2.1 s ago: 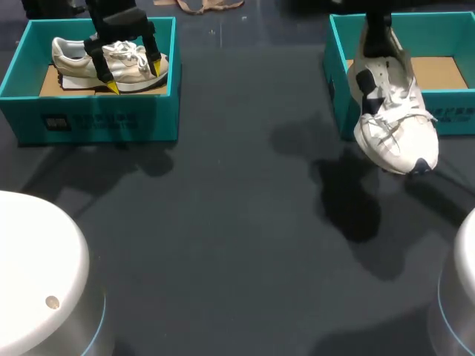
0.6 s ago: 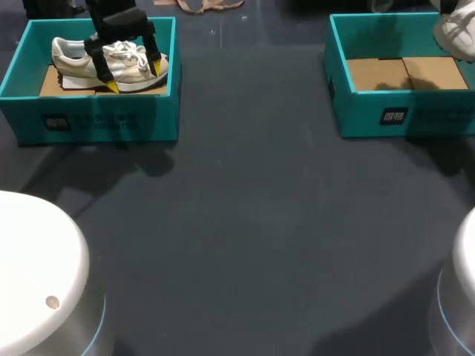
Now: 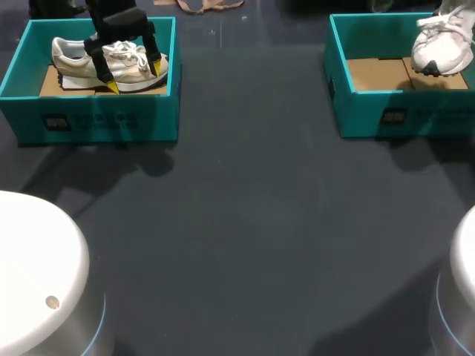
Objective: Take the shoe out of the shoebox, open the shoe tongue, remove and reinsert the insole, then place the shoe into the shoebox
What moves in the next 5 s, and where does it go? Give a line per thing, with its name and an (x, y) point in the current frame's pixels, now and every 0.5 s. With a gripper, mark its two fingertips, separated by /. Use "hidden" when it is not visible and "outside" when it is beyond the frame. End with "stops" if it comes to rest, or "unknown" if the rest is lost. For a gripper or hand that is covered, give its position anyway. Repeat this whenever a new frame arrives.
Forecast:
white sneaker with dark patches: (450, 28) (439, 22) (430, 25) (425, 34) (423, 48) (422, 61) (421, 73) (421, 83) (420, 88) stops
robot's right gripper: outside outside outside outside outside outside outside outside (474, 93)/outside (466, 98)/outside (463, 91)/outside

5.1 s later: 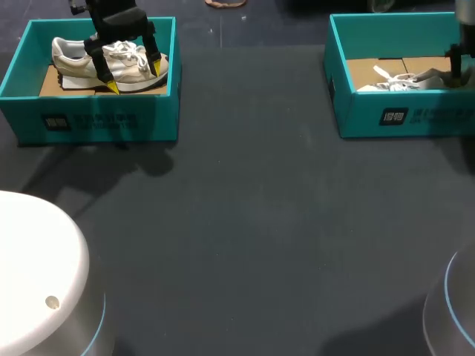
robot's left gripper: (152, 77)/(118, 93) (152, 77)/(118, 93) (152, 77)/(118, 93) (117, 57)/(78, 70) (84, 52)/(44, 57) (72, 32)/(33, 35) (69, 25)/(32, 27) (67, 40)/(33, 39) (68, 52)/(42, 51) (63, 58)/(40, 57) (66, 61)/(42, 60)
robot's right gripper: (461, 87)/outside (453, 67)/outside (445, 67)/outside stops

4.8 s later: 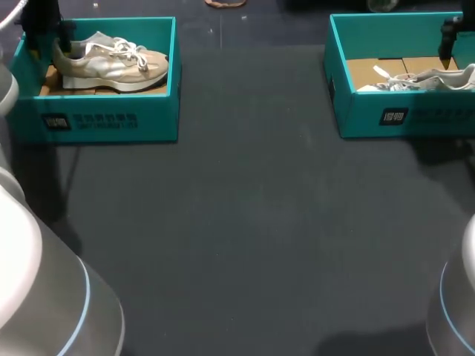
beige and white sneaker: (108, 65) (108, 65) (107, 57) (105, 50) (101, 34) (99, 10) (116, 2) (146, 51) (190, 118) (206, 135) (251, 183)
robot's left gripper: (62, 61)/(41, 59) (68, 61)/(45, 58) (68, 69)/(53, 66) (60, 65)/(54, 64) (50, 41)/(43, 41) (36, 8)/(29, 7) outside (74, 47)/(65, 45) (113, 115)/(104, 112) (130, 126)/(121, 124) (174, 169)/(166, 167)

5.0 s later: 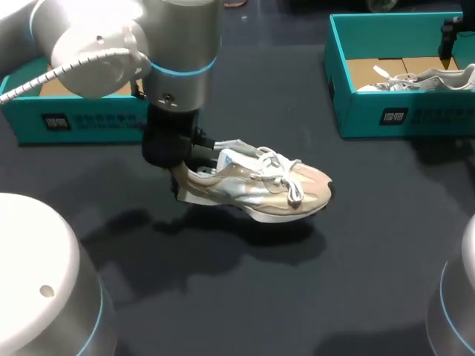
beige and white sneaker: (251, 183) (264, 197) (281, 211) (289, 214) stops
robot's left gripper: (174, 169)/(166, 167) (185, 185)/(177, 183) (212, 199)/(204, 197) (223, 204)/(216, 202) (233, 198)/(197, 195) (210, 173)/(166, 185) (192, 159)/(154, 181) (185, 162)/(161, 191) (183, 171)/(175, 200) (177, 183)/(182, 208) (177, 189)/(180, 216)

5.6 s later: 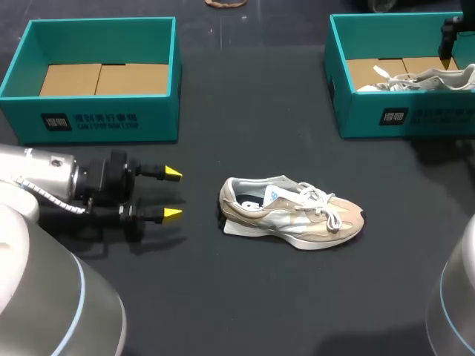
robot's left gripper: (180, 182)/(181, 213) (184, 179)/(183, 210) (197, 180)/(195, 210) (215, 184)/(212, 213) (225, 190)/(220, 219) (234, 196)/(230, 227) (244, 197)/(239, 227) (253, 198)/(247, 228) (246, 200)/(243, 229) (243, 202)/(240, 231) (242, 202)/(240, 231)
robot's right gripper: (446, 69)/outside (446, 69)/outside (446, 69)/outside (446, 69)/outside (446, 69)/outside (446, 69)/outside (446, 69)/outside (446, 69)/outside (446, 69)/outside (446, 69)/outside (431, 67)/(474, 66)

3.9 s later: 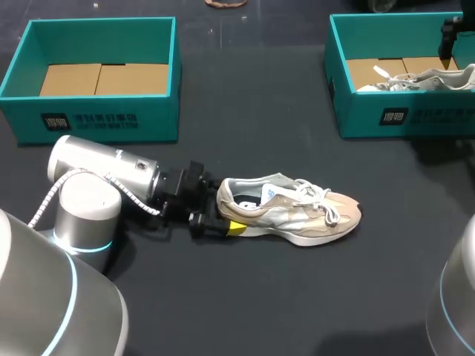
robot's right gripper: (446, 69)/outside (446, 69)/outside (443, 68)/outside (372, 87)/(416, 87) (363, 92)/(408, 93) (289, 135)/(333, 138) (270, 142)/(315, 145) (244, 174)/(288, 175) (236, 198)/(278, 194) (241, 201)/(281, 193) (255, 206)/(293, 196)

